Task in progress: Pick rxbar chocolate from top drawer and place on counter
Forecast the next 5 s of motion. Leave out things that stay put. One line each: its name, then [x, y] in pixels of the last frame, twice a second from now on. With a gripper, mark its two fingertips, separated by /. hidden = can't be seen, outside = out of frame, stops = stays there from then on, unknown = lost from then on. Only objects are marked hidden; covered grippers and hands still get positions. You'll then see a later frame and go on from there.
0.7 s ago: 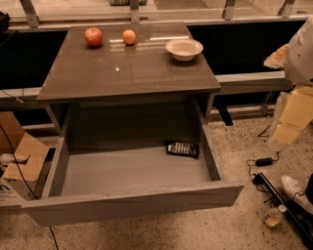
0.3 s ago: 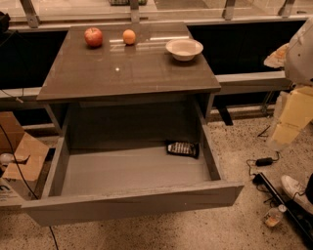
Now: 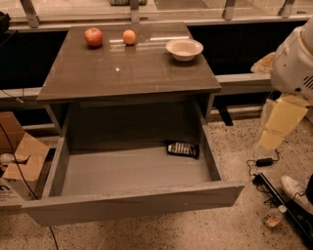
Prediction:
robot gripper with yellow fingers: [261, 153]/[252, 69] [256, 157]/[245, 77] [238, 160]/[227, 87] [218, 161]/[207, 96] [206, 157]/[198, 100] [201, 159]/[192, 104] [197, 164]/[188, 113] [194, 169]/[184, 123] [191, 174]/[182, 130] [190, 177]/[184, 134] [188, 173]/[183, 137]

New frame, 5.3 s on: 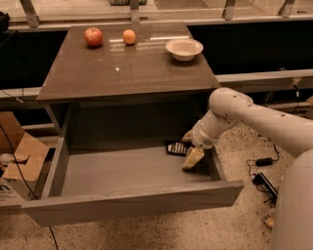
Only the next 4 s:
black rxbar chocolate bar: [183, 149] [180, 156] [176, 155] [173, 141] [171, 108] [165, 84] [149, 78] [139, 74] [139, 73]
robot gripper with yellow fingers: [185, 168]/[182, 140] [184, 166]/[180, 147] [181, 162]/[178, 147] [178, 148]/[175, 132] [178, 116]/[174, 99] [173, 92]/[168, 75] [156, 85]/[151, 70] [145, 80]/[140, 66] [145, 80]/[140, 65]

